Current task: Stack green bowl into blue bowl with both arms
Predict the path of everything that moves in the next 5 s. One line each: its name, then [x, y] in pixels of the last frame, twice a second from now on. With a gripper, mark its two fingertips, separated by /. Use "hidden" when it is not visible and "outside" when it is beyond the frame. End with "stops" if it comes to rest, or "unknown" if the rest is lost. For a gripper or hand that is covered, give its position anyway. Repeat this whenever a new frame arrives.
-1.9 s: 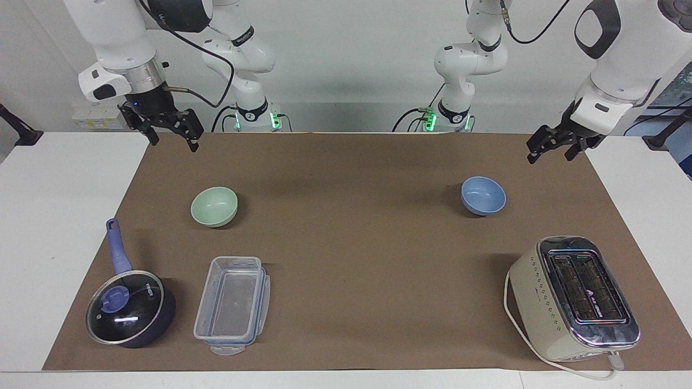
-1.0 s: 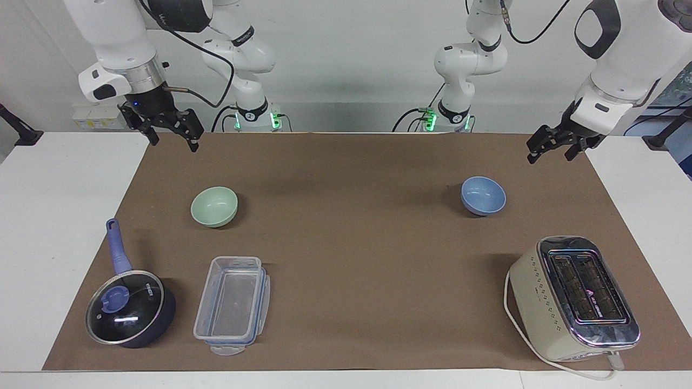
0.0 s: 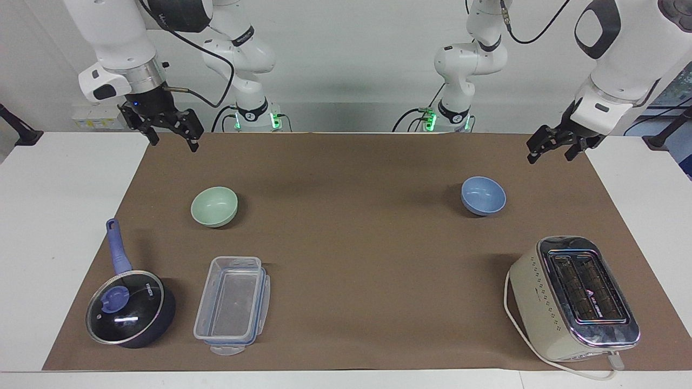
blue bowl: [483, 197] [483, 197] [483, 197] [483, 197] [483, 197] [483, 197] [483, 197] [483, 199] [478, 192] [433, 187] [393, 190]
robot's left gripper: [534, 160]/[569, 156] [534, 160]/[569, 156] [534, 160]/[569, 156] [534, 160]/[569, 156] [520, 164]/[555, 162] [507, 189]/[537, 187] [493, 203]/[516, 201] [503, 202]/[505, 202] [495, 189]/[496, 189] [449, 189]/[450, 190] [397, 197]/[398, 197]

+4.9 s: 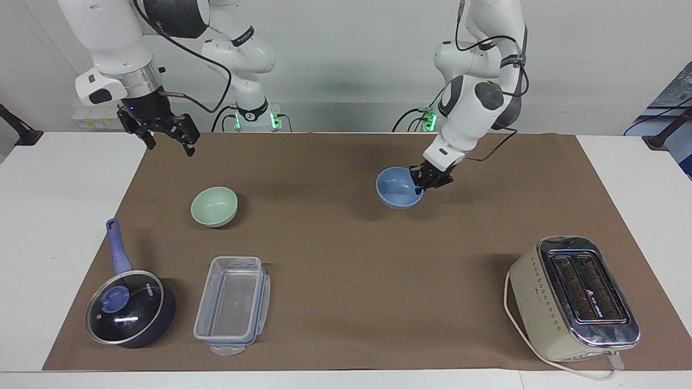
blue bowl: [400, 188] [370, 194] stops
green bowl: [214, 206] [214, 206] [214, 206] [214, 206] [214, 206] [214, 206] [219, 205] [227, 202] [312, 181] [360, 180] [370, 186]
robot's left gripper: [405, 196]/[407, 196] [386, 199]/[389, 200] [399, 201]/[424, 202] [466, 206]/[496, 205] [519, 172]/[555, 171] [525, 161]/[563, 158] stops
robot's right gripper: [154, 149]/[190, 155] [148, 167]/[185, 170] [159, 201]/[190, 203] [178, 215]/[206, 216] [185, 216]/[208, 216] [191, 215]/[203, 215] [197, 211]/[199, 211] [225, 192]/[226, 192] [301, 174]/[303, 173] [345, 182]/[346, 182] [346, 190]/[347, 190]

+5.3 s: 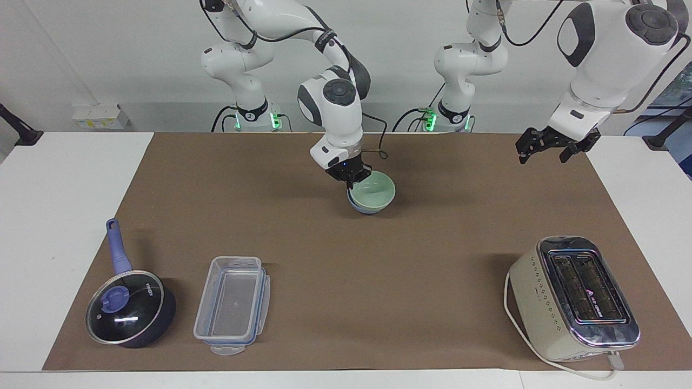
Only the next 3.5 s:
robot's right gripper: [350, 187]/[351, 187] [347, 186]/[348, 186] [345, 185]/[352, 186] [319, 177]/[348, 181] [243, 173]/[276, 177] [188, 161]/[225, 164] [168, 146]/[208, 150] [174, 147]/[212, 151]

